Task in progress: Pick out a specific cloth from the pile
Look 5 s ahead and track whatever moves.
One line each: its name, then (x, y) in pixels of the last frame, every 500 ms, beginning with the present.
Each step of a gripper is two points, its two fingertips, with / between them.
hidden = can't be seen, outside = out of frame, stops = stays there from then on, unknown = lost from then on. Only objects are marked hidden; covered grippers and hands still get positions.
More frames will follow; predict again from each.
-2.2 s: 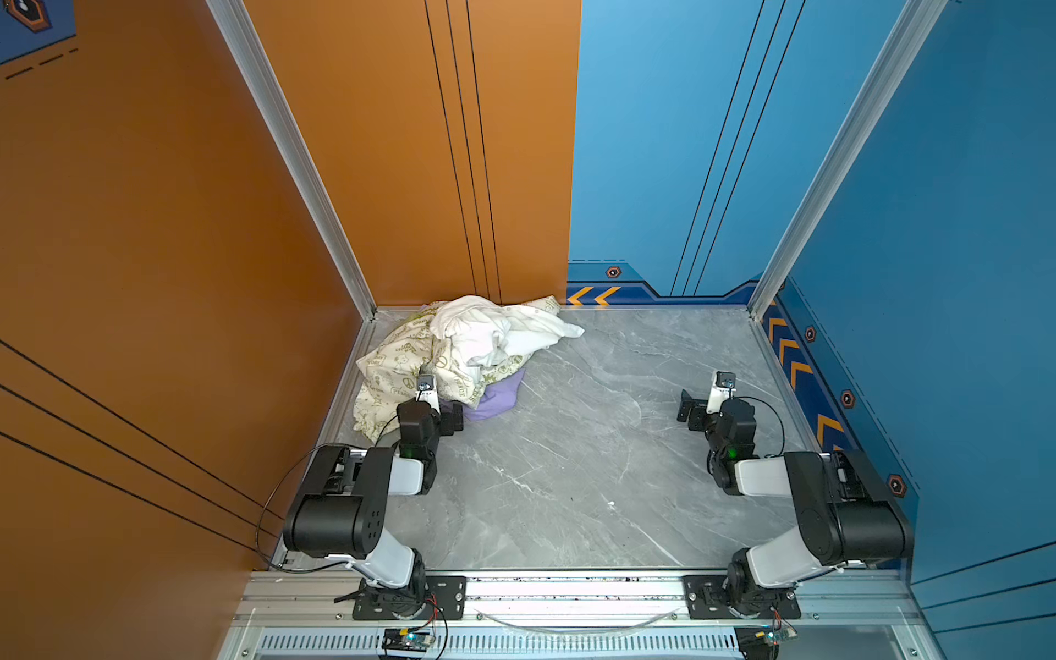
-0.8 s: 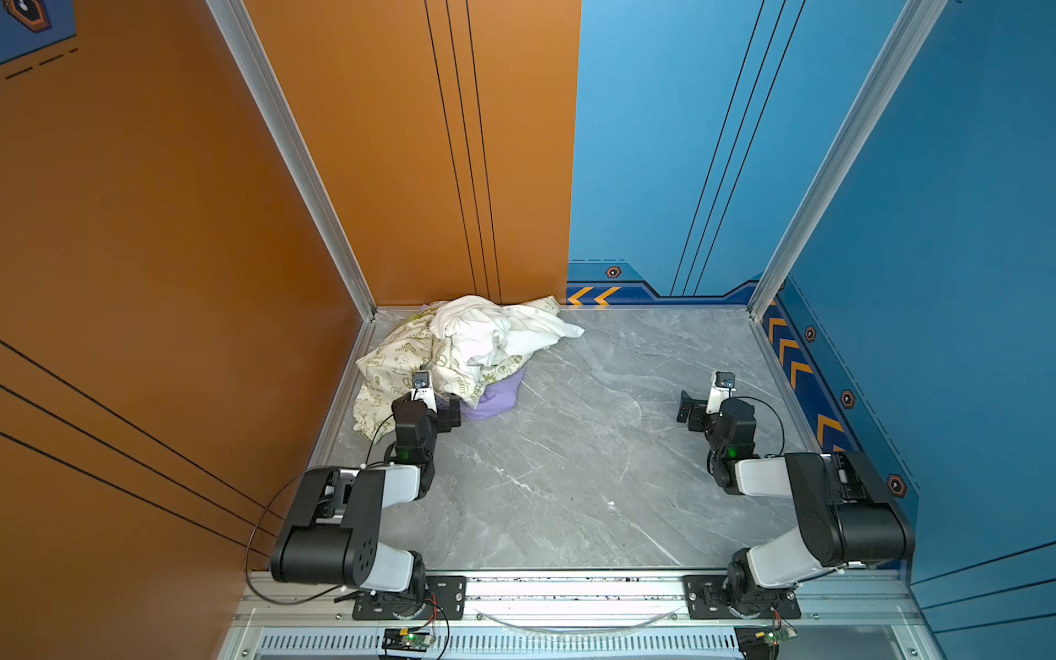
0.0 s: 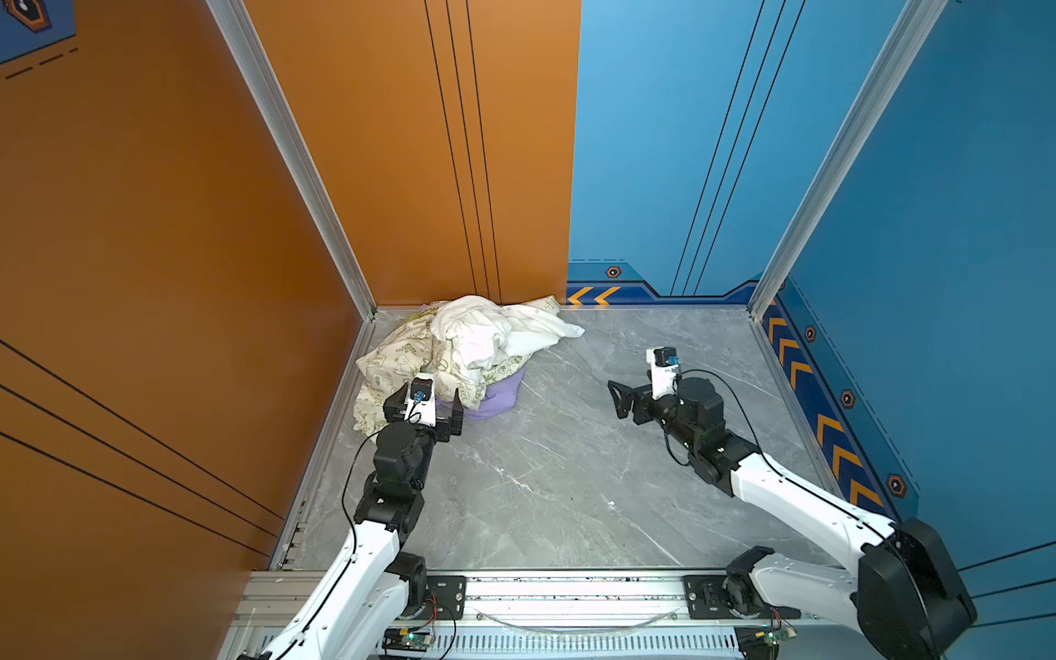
purple cloth: (485, 388) (485, 388) (485, 388) (485, 388) (485, 388) (482, 385) (475, 378) (468, 369) (480, 367) (490, 362) (493, 352)
white cloth: (493, 332) (493, 332) (493, 332) (493, 332) (493, 332) (493, 330) (491, 325) (479, 313) (485, 311) (506, 319) (529, 327)
right gripper: (619, 416)/(609, 383) (551, 421)/(544, 396) (526, 416)/(521, 398) (513, 413)/(508, 399) (508, 407)/(505, 398) (504, 392)/(502, 385) (496, 364)/(494, 357) (484, 336)/(486, 330) (482, 313)/(486, 307) (481, 287)/(486, 281) (482, 263)/(487, 257)

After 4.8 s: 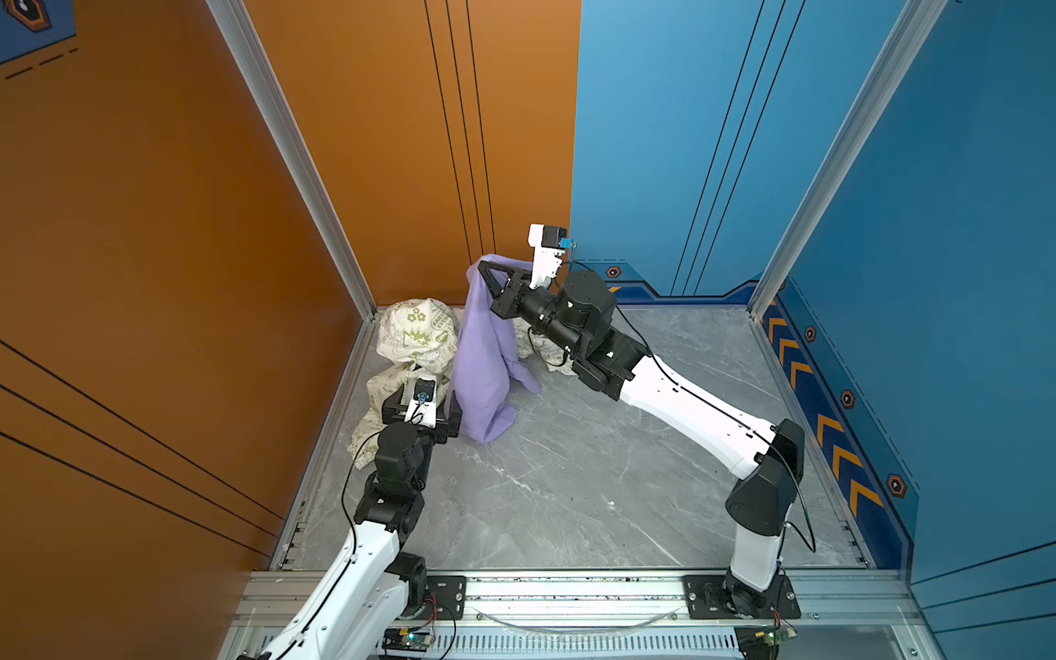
purple cloth: (490, 353) (498, 350) (522, 337) (557, 343) (599, 385) (628, 414) (630, 416) (630, 416) (630, 416) (634, 408) (664, 328)
cream floral cloth: (424, 360) (432, 366) (443, 371) (453, 376) stops
right gripper: (478, 267)/(483, 261) (488, 257)/(493, 252) (530, 237)/(535, 231) (568, 217)/(573, 211) (651, 264)/(656, 256) (694, 329)/(700, 304) (581, 412)/(572, 390) (557, 441)/(544, 424) (556, 439)/(544, 425) (571, 402)/(562, 387) (672, 279)/(675, 259)

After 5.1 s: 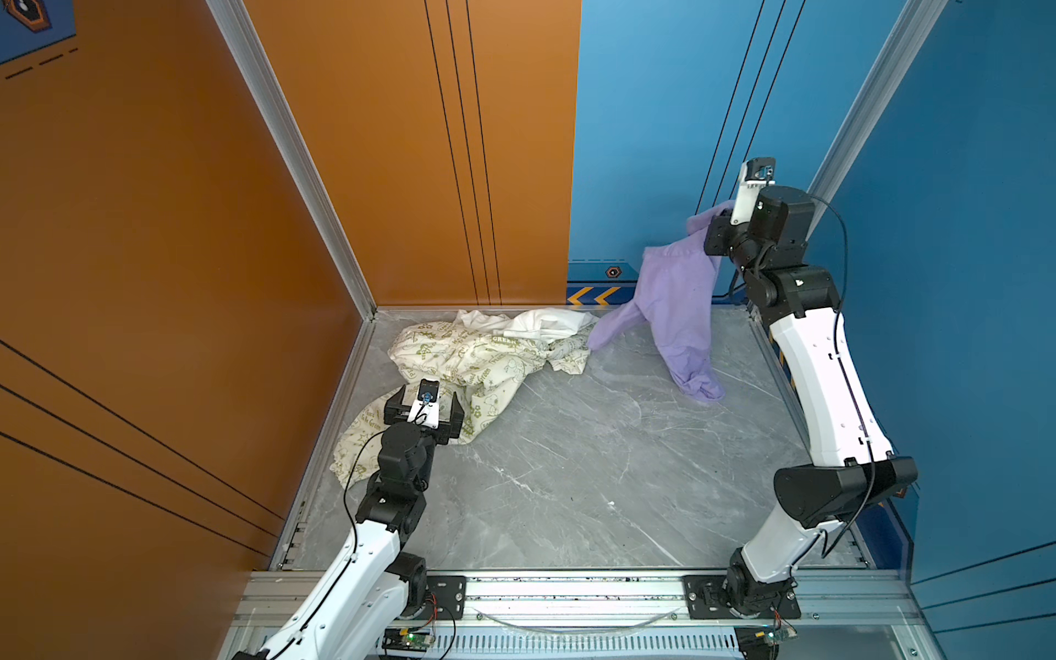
purple cloth: (675, 300) (686, 358) (696, 365) stops
left gripper: (404, 386)/(457, 391) (404, 386)/(457, 391) (404, 386)/(457, 391) (404, 386)/(457, 391) (404, 386)/(457, 391) (404, 386)/(457, 391) (404, 386)/(457, 391) (404, 386)/(457, 391) (403, 389)/(455, 394) (399, 396)/(450, 398) (389, 404)/(439, 399)
right gripper: (706, 241)/(713, 219) (701, 332)/(705, 307) (692, 335)/(697, 307) (671, 353)/(674, 326) (662, 381)/(666, 357) (669, 375)/(675, 350) (673, 369)/(680, 344) (670, 383)/(675, 360) (680, 382)/(685, 358) (692, 390)/(696, 364) (682, 427)/(685, 402)

